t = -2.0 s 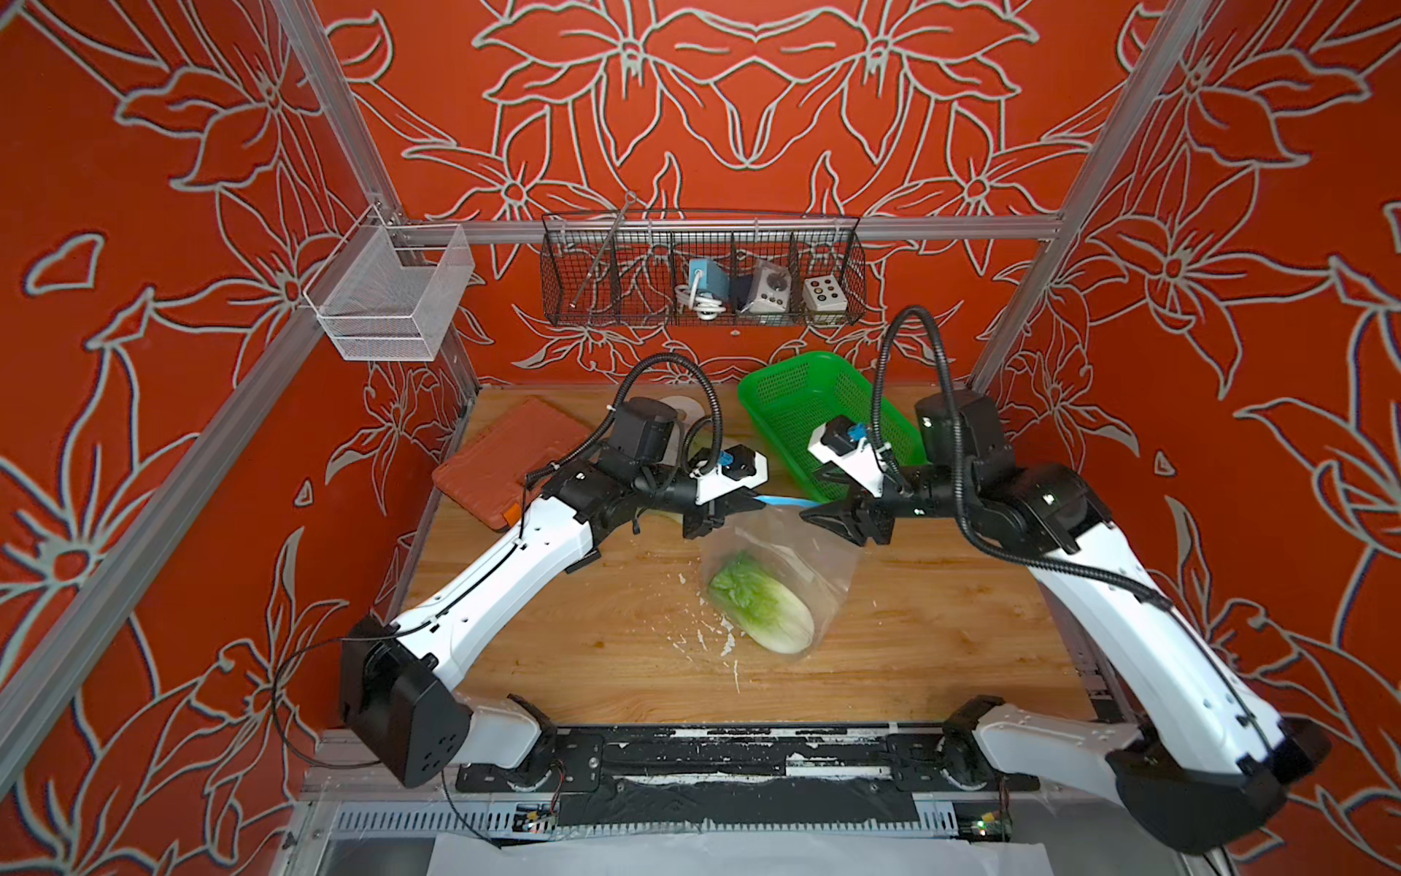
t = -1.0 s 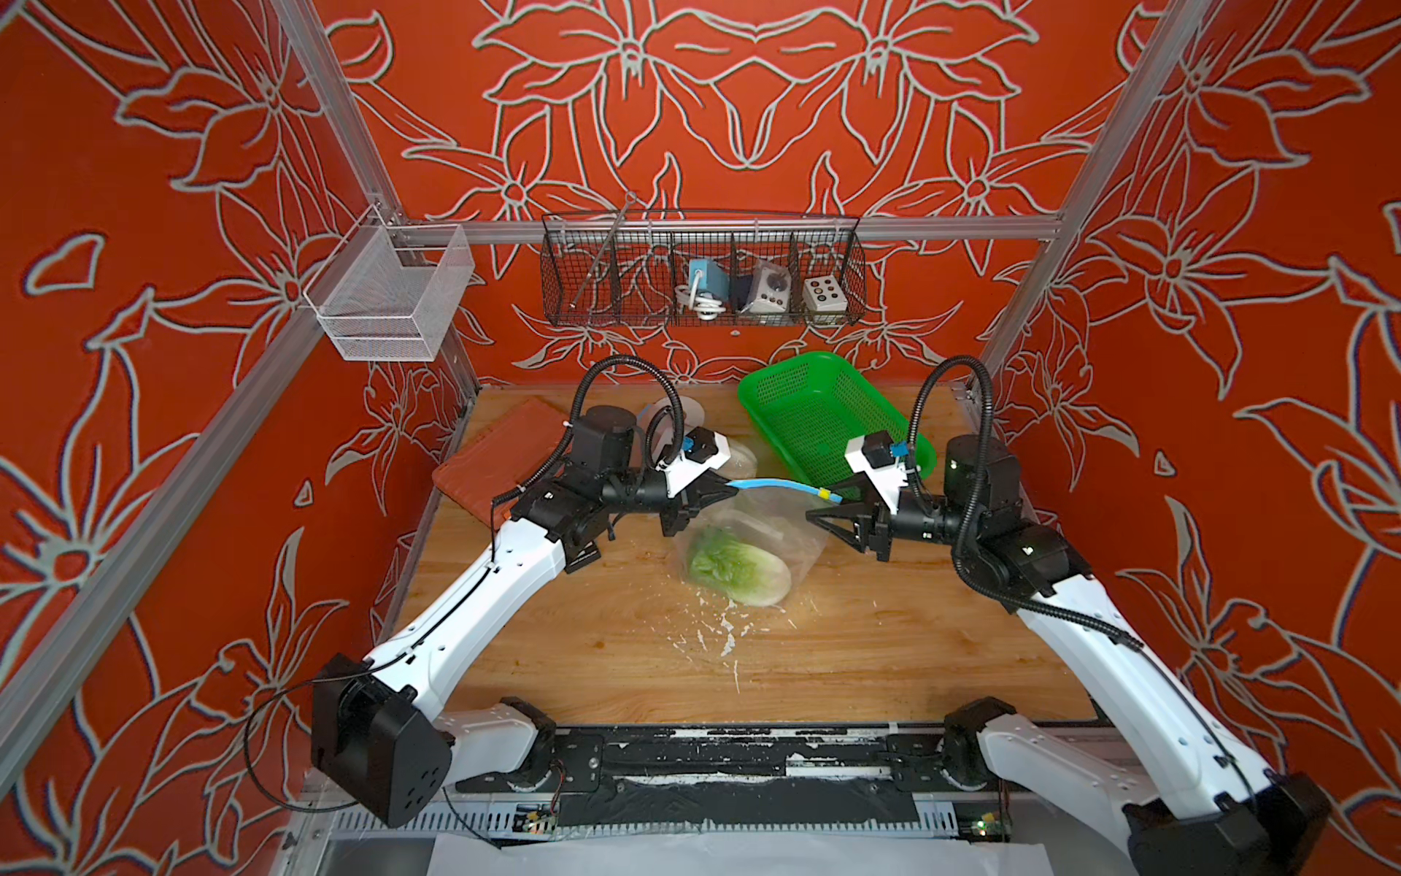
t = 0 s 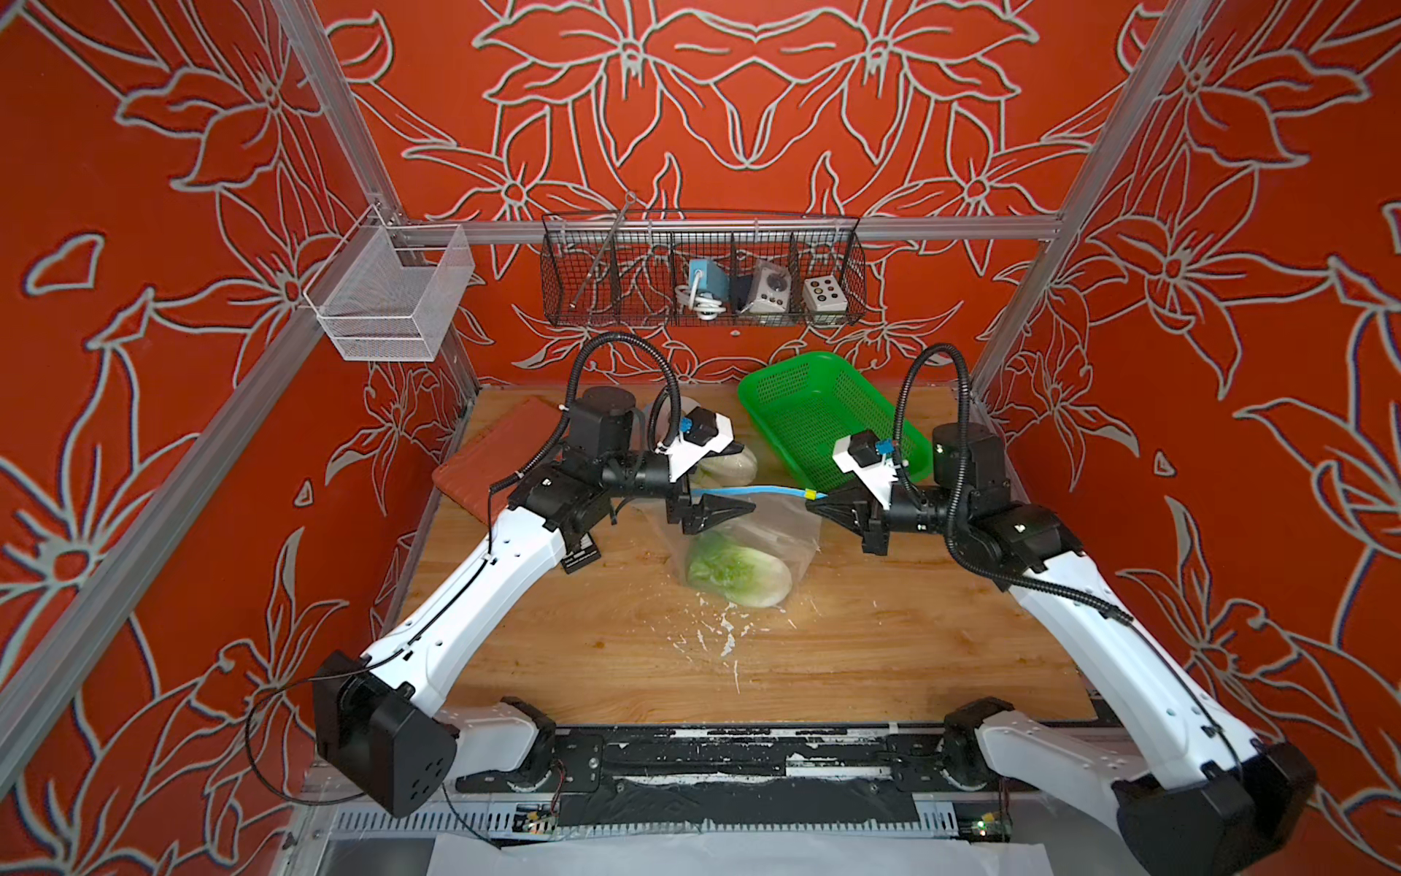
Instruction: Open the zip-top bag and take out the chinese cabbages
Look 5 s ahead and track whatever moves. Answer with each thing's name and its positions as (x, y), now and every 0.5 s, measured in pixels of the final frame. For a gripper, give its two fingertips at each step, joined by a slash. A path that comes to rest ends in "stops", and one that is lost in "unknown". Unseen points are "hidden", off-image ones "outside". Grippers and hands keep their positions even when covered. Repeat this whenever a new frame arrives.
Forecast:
clear zip-top bag with blue zipper: (746, 547) (748, 552) (750, 557) (748, 552) (745, 544) (742, 537) (746, 526) (753, 517) (755, 510) (742, 508) (718, 509)
chinese cabbage: (738, 572) (743, 577) (748, 582) (747, 579) (746, 575) (744, 572) (753, 564) (759, 557) (762, 552) (749, 555) (724, 562)
robot's left gripper: (744, 453)/(753, 507) (803, 488)/(804, 515) (808, 496)/(808, 506) (808, 496)/(808, 498) (797, 490)/(797, 492) (762, 481)/(763, 482) (729, 487)/(730, 489) (700, 486)/(701, 488) (683, 489)/(684, 492) (672, 489)/(674, 492) (654, 488)/(656, 491)
robot's right gripper: (806, 506)/(806, 505) (802, 503)/(802, 503) (801, 506)/(801, 505) (803, 504)/(803, 504) (804, 496)/(804, 496) (809, 478)/(809, 478) (819, 457)/(819, 457) (823, 444)/(824, 444) (828, 439)/(828, 439) (816, 445)/(816, 445) (745, 435)/(745, 435)

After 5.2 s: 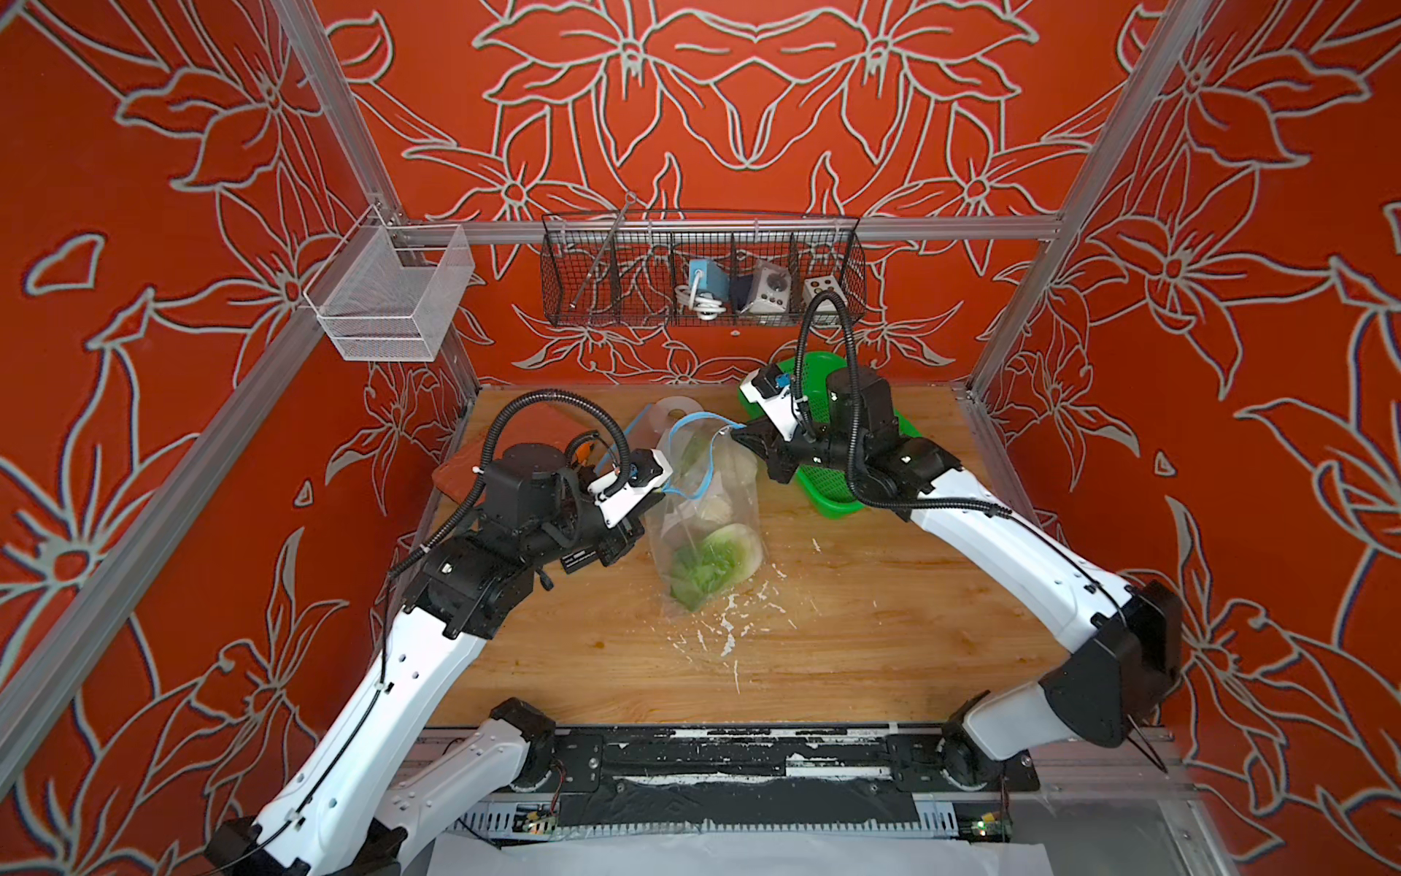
clear zip-top bag with blue zipper: (707, 510) (727, 527) (730, 533) (728, 534) (728, 536) (734, 540) (764, 550) (792, 578) (812, 583) (803, 585) (788, 585)
chinese cabbage: (714, 565) (715, 567) (716, 569) (716, 569) (716, 569) (718, 570) (731, 569) (757, 583) (779, 583) (773, 580) (760, 578)
robot's left gripper: (661, 492)/(662, 495) (693, 496)/(693, 497) (699, 506)/(700, 508) (697, 514)/(698, 516) (697, 515)/(698, 517) (697, 515)/(701, 527) (664, 461)/(705, 507) (674, 540)/(713, 547) (698, 575)/(735, 573) (716, 581)/(751, 579) (729, 579)/(742, 577)
robot's right gripper: (732, 434)/(734, 431) (808, 454)/(846, 440) (775, 490)/(795, 497) (756, 486)/(773, 495) (763, 479)/(780, 489) (759, 490)/(759, 490) (815, 516)/(816, 516) (864, 556)/(864, 556) (885, 557)/(885, 557) (867, 569)/(868, 569) (848, 565)/(848, 565)

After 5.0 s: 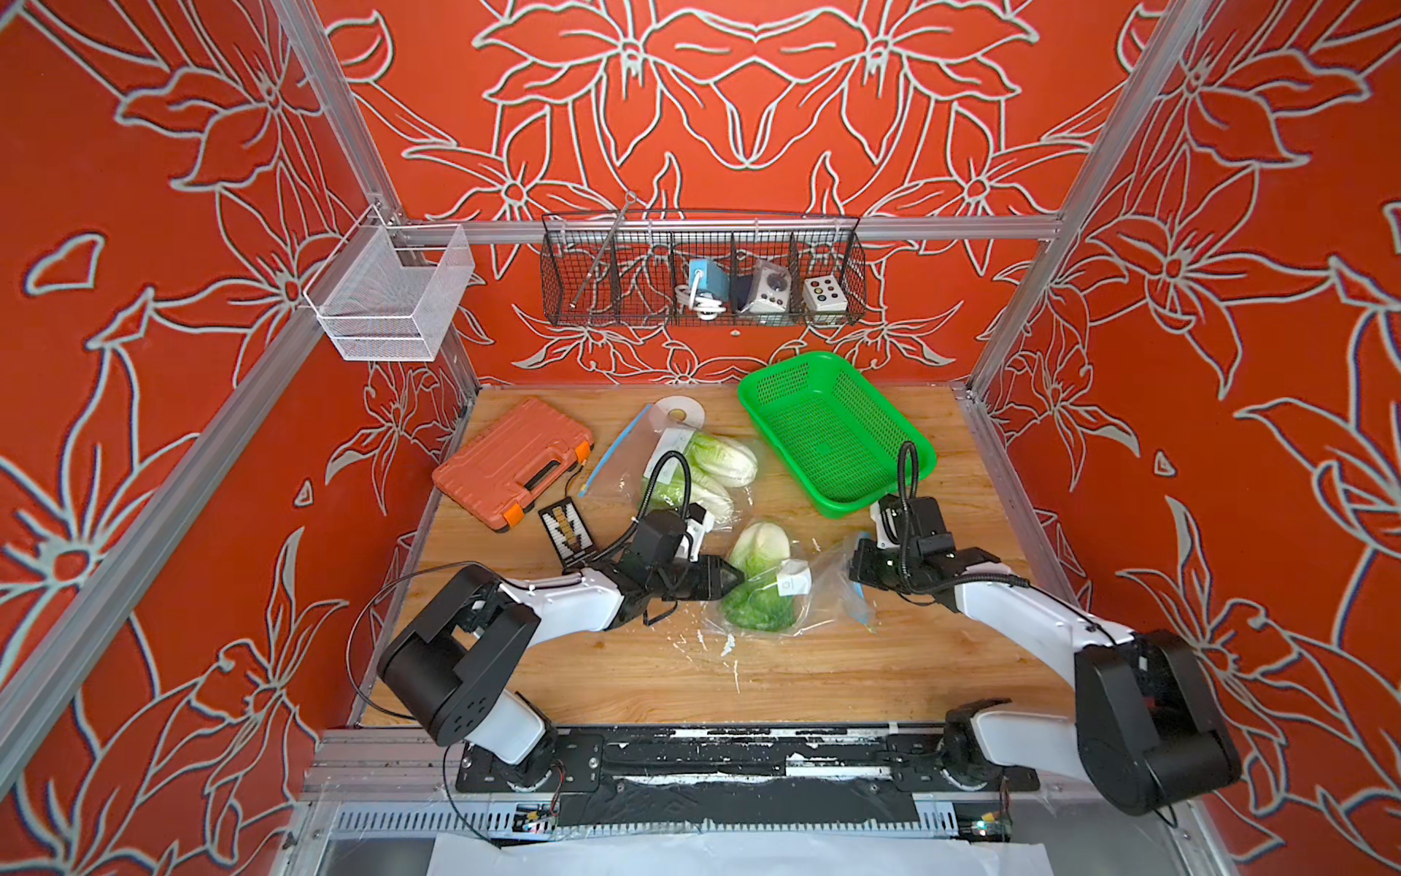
chinese cabbage: (760, 578) (755, 576) (755, 575) (755, 574) (757, 574) (755, 574) (762, 574) (736, 574) stops
robot's left gripper: (729, 579)/(742, 577) (724, 576)/(724, 576) (721, 572)/(722, 572) (714, 565)/(715, 565) (692, 563)/(706, 562) (709, 578)/(737, 572) (735, 568)/(735, 568) (686, 569)/(686, 568) (680, 566)/(681, 566) (688, 547)/(722, 545) (701, 565)/(726, 565)
robot's right gripper: (848, 565)/(848, 565) (859, 557)/(875, 562) (844, 560)/(869, 566) (856, 550)/(856, 550) (885, 561)/(885, 561) (859, 560)/(859, 560) (847, 557)/(847, 557) (830, 540)/(830, 540) (849, 541)/(875, 540) (848, 542)/(874, 546) (880, 541)/(880, 541)

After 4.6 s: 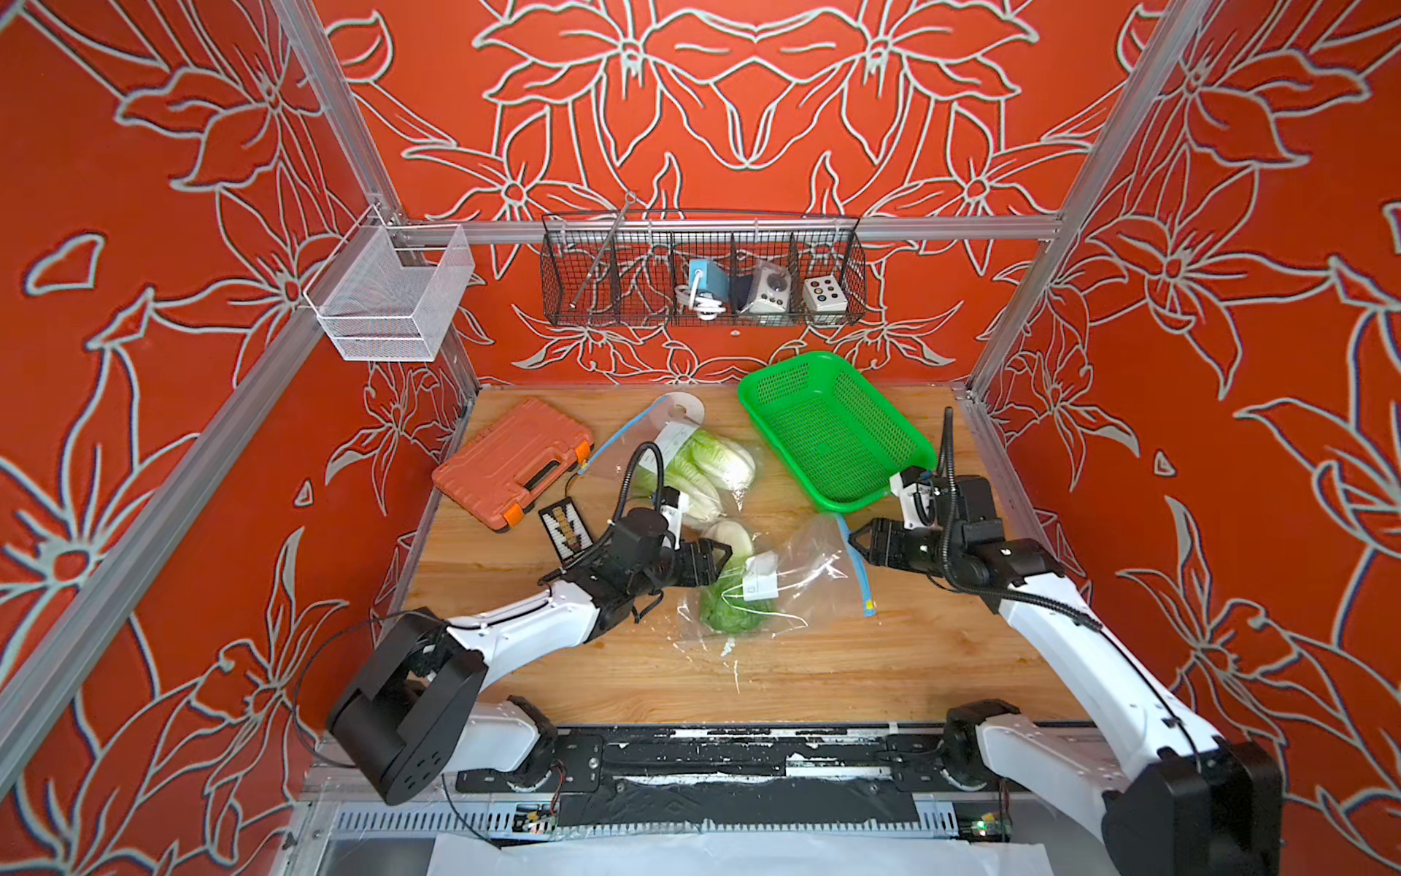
robot's right gripper: (851, 538)/(878, 544) (877, 544)/(877, 544) (865, 560)/(865, 560) (838, 554)/(845, 558) (831, 552)/(842, 558) (810, 561)/(826, 558) (848, 525)/(869, 527) (855, 542)/(867, 546) (863, 557)/(877, 562) (859, 588)/(867, 592) (865, 592)/(876, 598)

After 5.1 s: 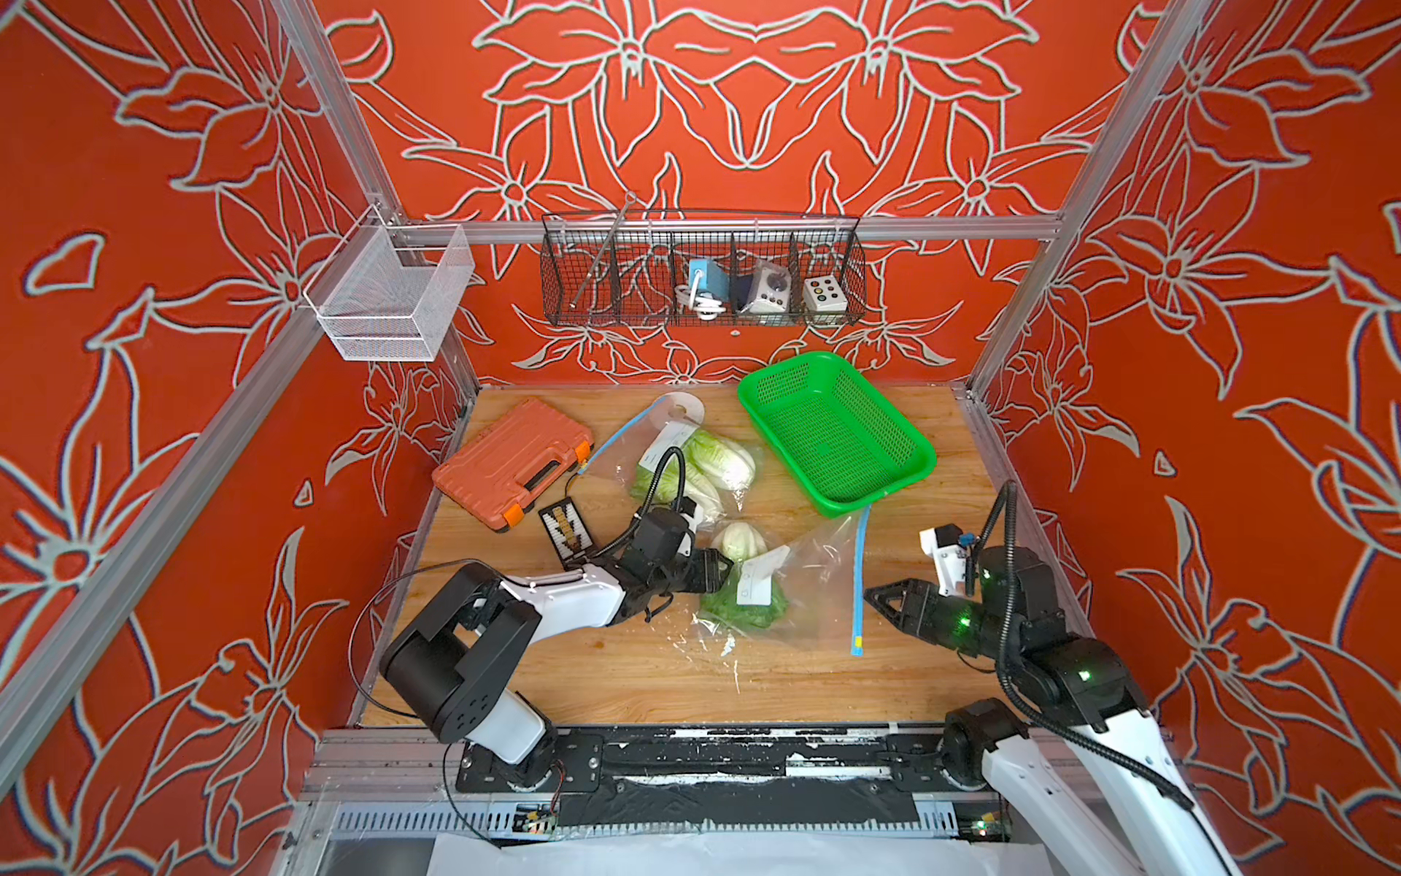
robot's right gripper: (866, 594)/(878, 599) (858, 590)/(868, 596) (870, 595)/(882, 601) (855, 593)/(866, 600) (852, 580)/(861, 584) (891, 601)/(893, 602) (888, 584)/(891, 585) (875, 599)/(875, 599) (859, 589)/(860, 589) (827, 560)/(835, 567) (815, 555)/(815, 555)

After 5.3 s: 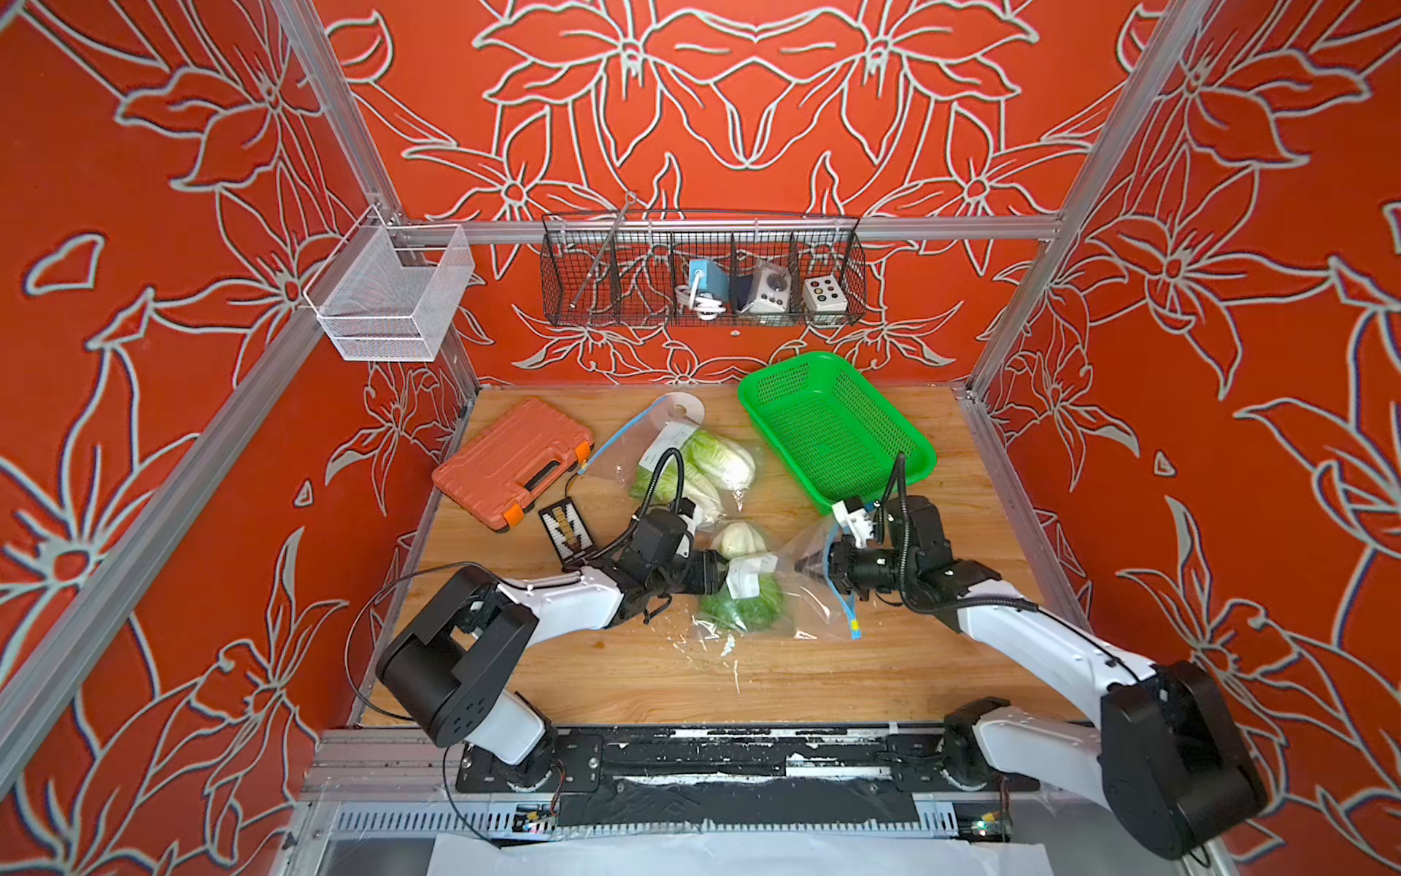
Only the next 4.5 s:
clear zip-top bag with blue zipper: (773, 585) (773, 593) (771, 597) (769, 600) (766, 602) (766, 600) (767, 604) stops
robot's left gripper: (707, 568)/(732, 569) (706, 568)/(732, 569) (681, 568)/(725, 569) (689, 592)/(710, 589) stops
robot's right gripper: (796, 568)/(796, 568) (807, 591)/(810, 592) (825, 590)/(825, 590) (790, 576)/(793, 578) (779, 605)/(782, 605) (779, 586)/(782, 586) (762, 608)/(766, 608) (782, 614)/(786, 613) (753, 601)/(765, 600) (782, 629)/(791, 628)

